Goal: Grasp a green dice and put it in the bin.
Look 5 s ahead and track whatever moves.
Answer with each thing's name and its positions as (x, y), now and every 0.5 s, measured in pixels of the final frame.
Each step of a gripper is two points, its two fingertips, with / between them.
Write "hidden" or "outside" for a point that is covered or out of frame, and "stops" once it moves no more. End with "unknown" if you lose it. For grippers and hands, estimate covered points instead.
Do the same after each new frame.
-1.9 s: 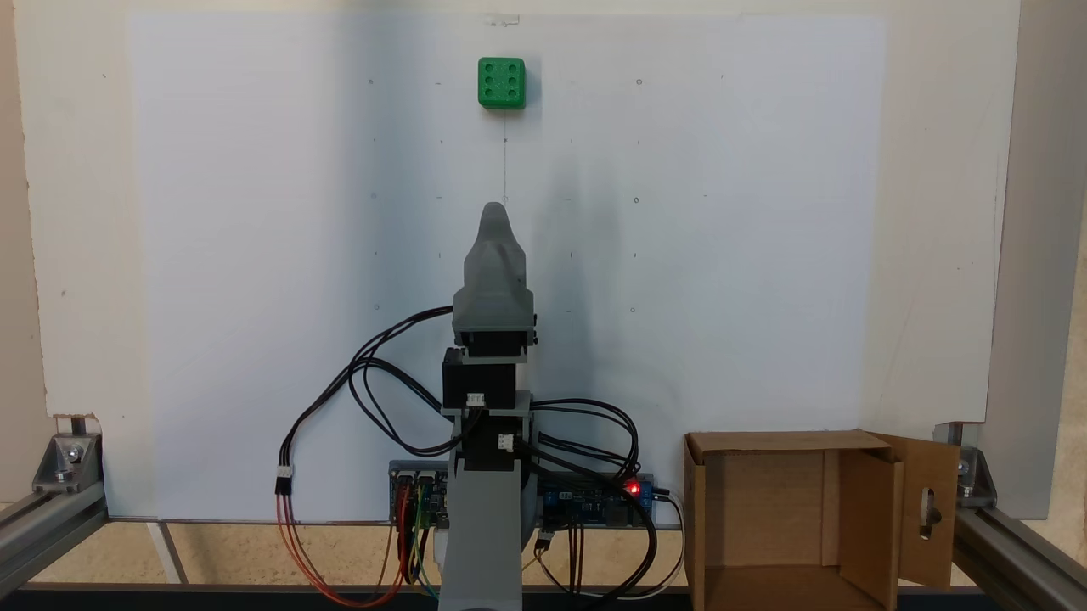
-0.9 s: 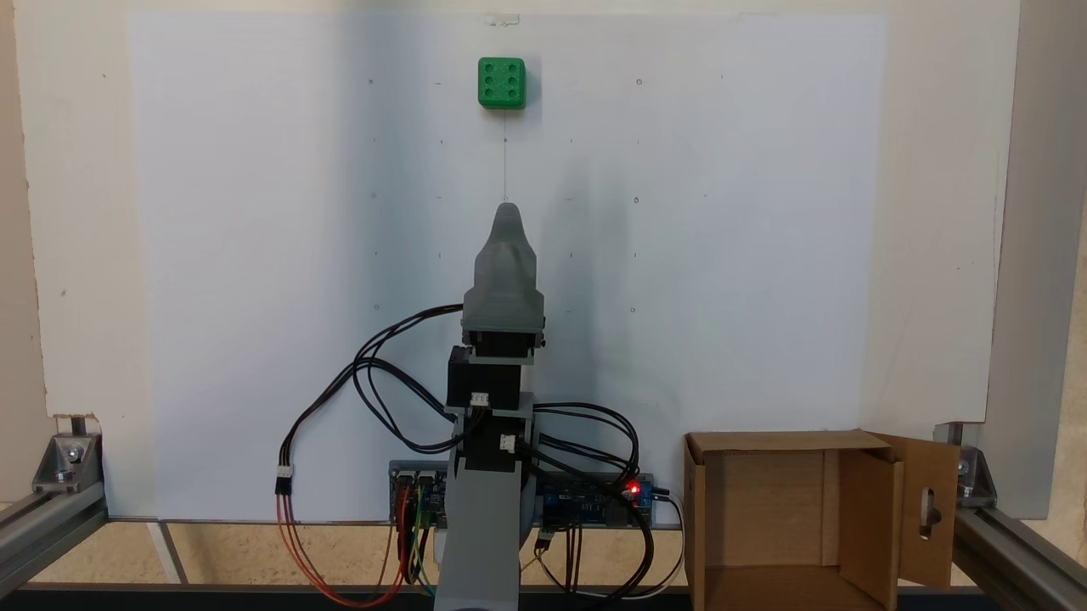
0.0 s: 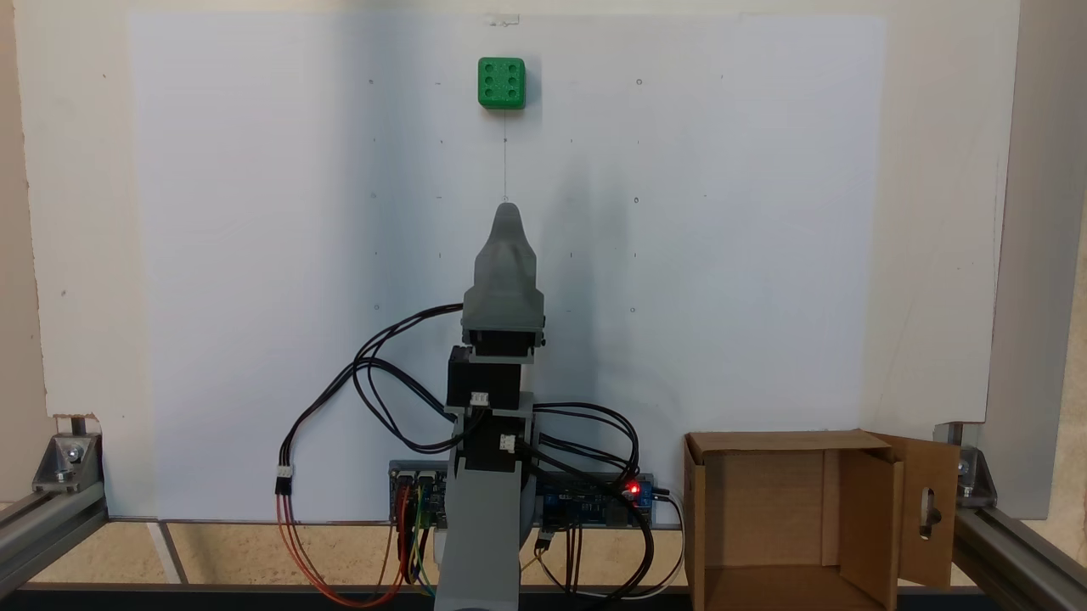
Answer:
gripper: (488, 320)/(493, 263) (504, 184)/(507, 174) (471, 131)/(478, 170) (463, 59)/(471, 126) outside/(472, 33) outside/(479, 23) outside/(486, 23) outside/(488, 15) outside/(490, 25) outside/(493, 23) outside/(497, 29)

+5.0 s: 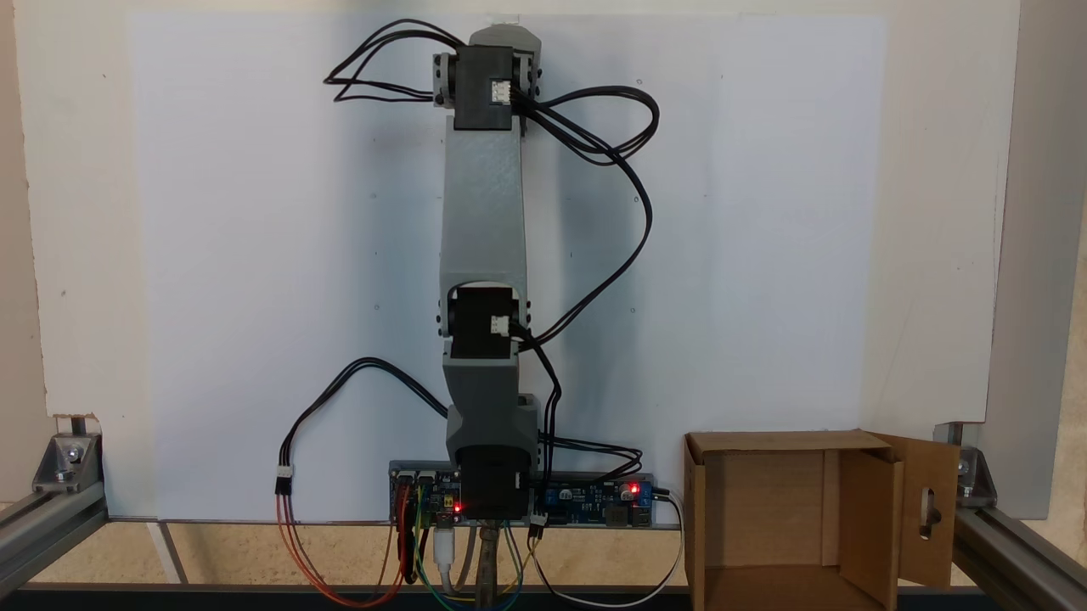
green dice: hidden hidden hidden hidden hidden hidden (785, 519) (795, 526) (805, 532) (815, 538) (815, 538)
gripper: outside/(497, 29) outside/(497, 26) outside/(501, 19) (497, 14)/(495, 57) (801, 165)/(771, 194) (963, 556)/(919, 554) (908, 548)/(863, 548) (1042, 511)/(939, 506) (735, 68)/(692, 126) (448, 107)/(465, 143) (473, 141)/(486, 145)

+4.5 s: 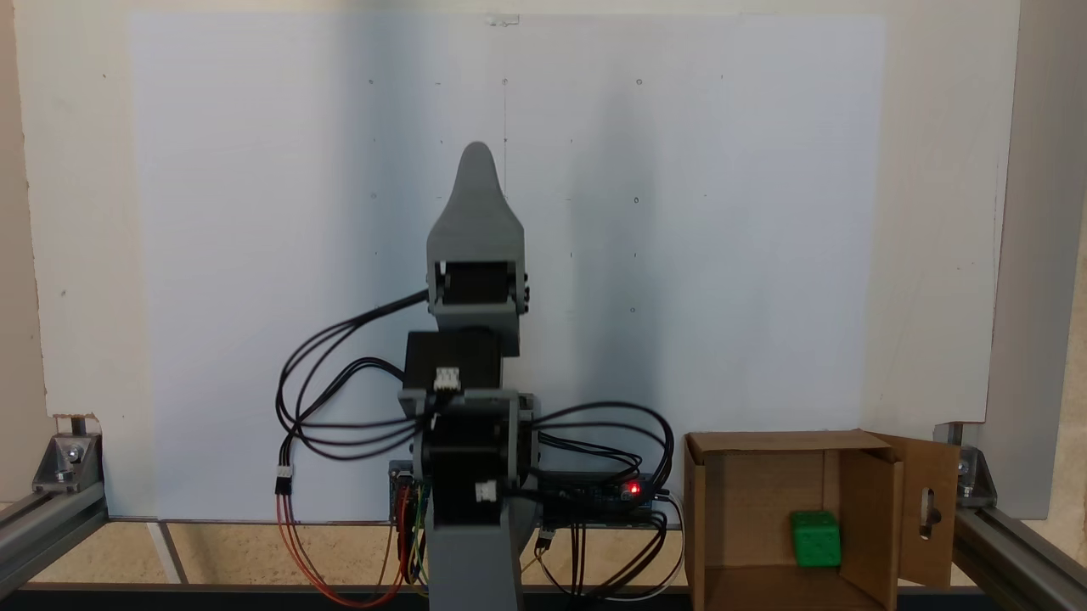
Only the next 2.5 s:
gripper: (448, 107)/(465, 143) (473, 141)/(486, 145) (477, 198)/(488, 174) (475, 303)/(486, 244) (475, 352)/(486, 283) (475, 352)/(485, 283)

